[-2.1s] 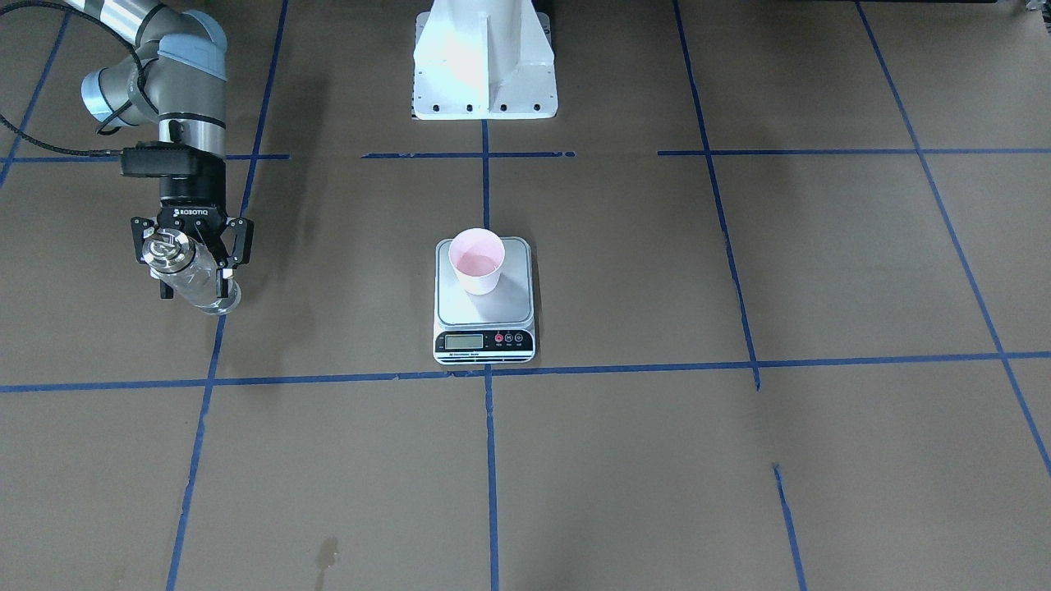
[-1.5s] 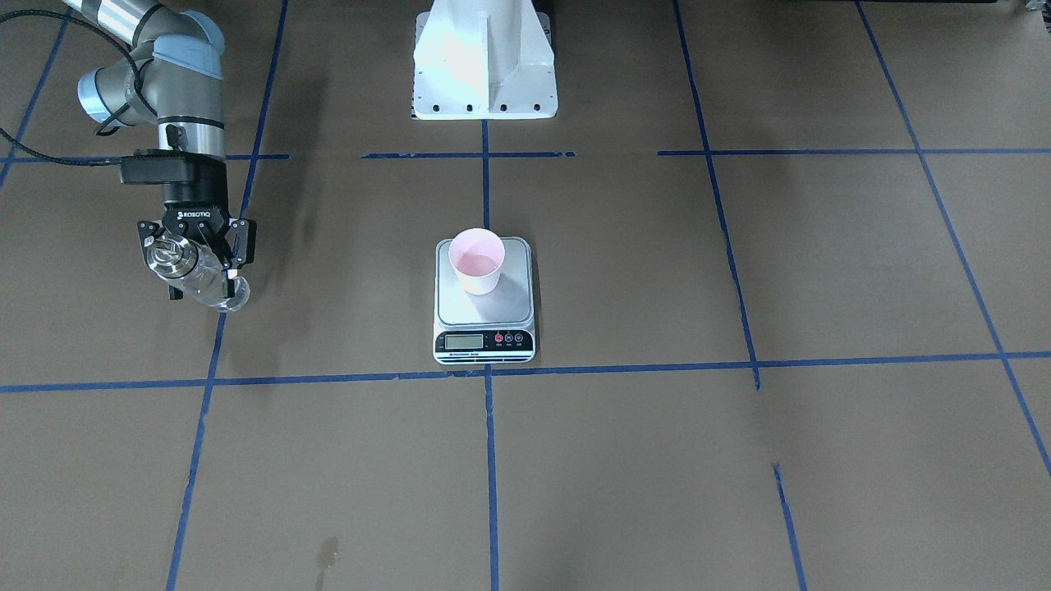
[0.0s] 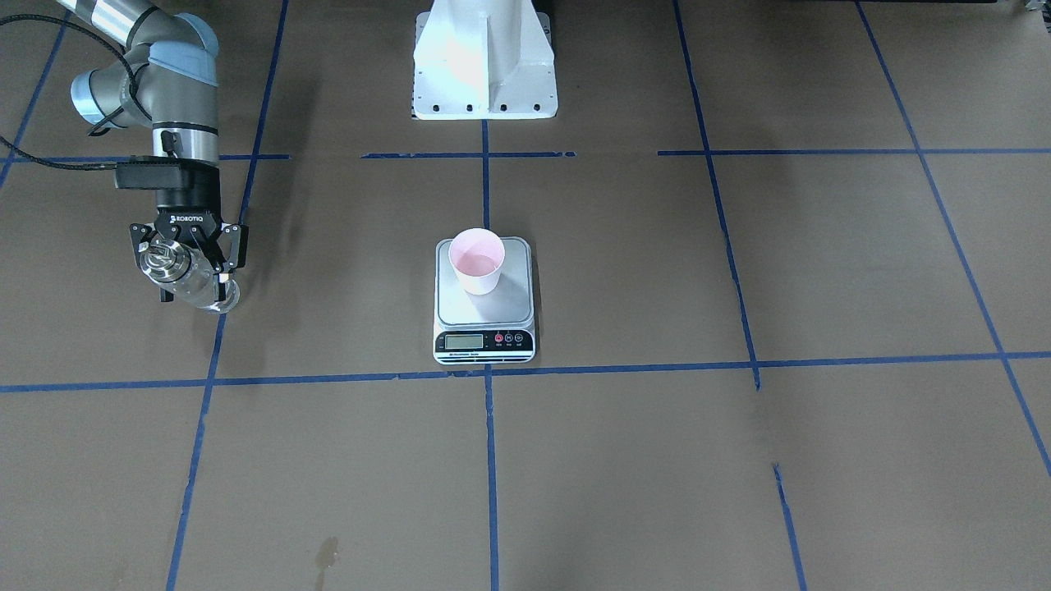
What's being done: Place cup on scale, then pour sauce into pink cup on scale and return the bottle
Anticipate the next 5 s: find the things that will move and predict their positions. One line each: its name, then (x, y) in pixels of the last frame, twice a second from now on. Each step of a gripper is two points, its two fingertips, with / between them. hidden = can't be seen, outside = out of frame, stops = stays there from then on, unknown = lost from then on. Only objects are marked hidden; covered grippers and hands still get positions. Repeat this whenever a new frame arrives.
robot's right gripper: (220, 301)/(173, 302) (221, 301)/(174, 302) (231, 296)/(167, 297) (231, 294)/(164, 295) (224, 293)/(156, 294) (228, 287)/(162, 288) (236, 277)/(170, 279) (227, 255)/(160, 258) (215, 215)/(147, 221) (194, 173)/(123, 182) (158, 151)/(78, 158)

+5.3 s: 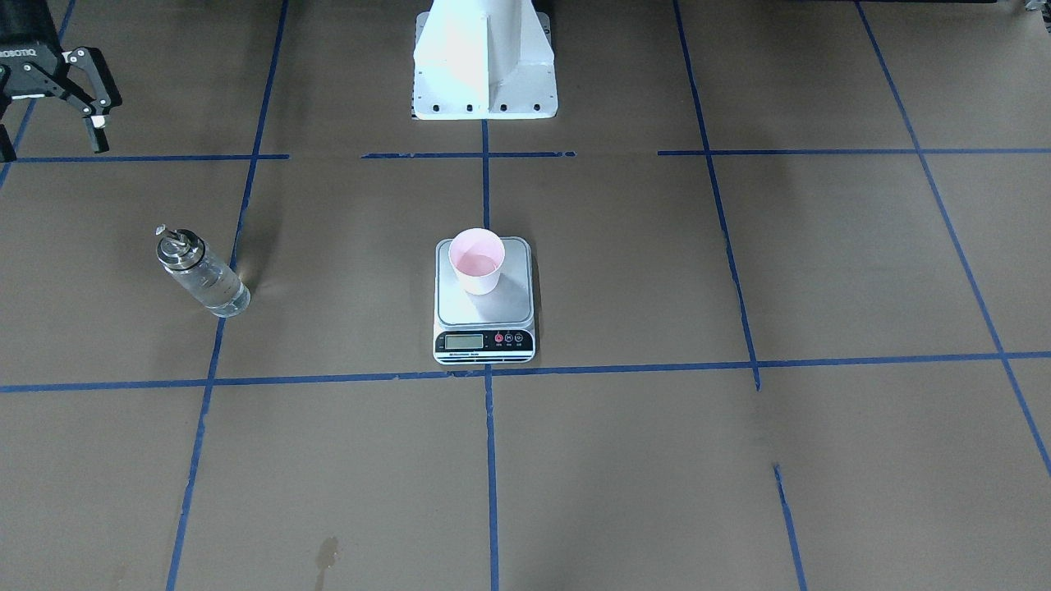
robot's right gripper: (105, 153)/(18, 162) outside outside outside outside outside outside outside outside outside outside

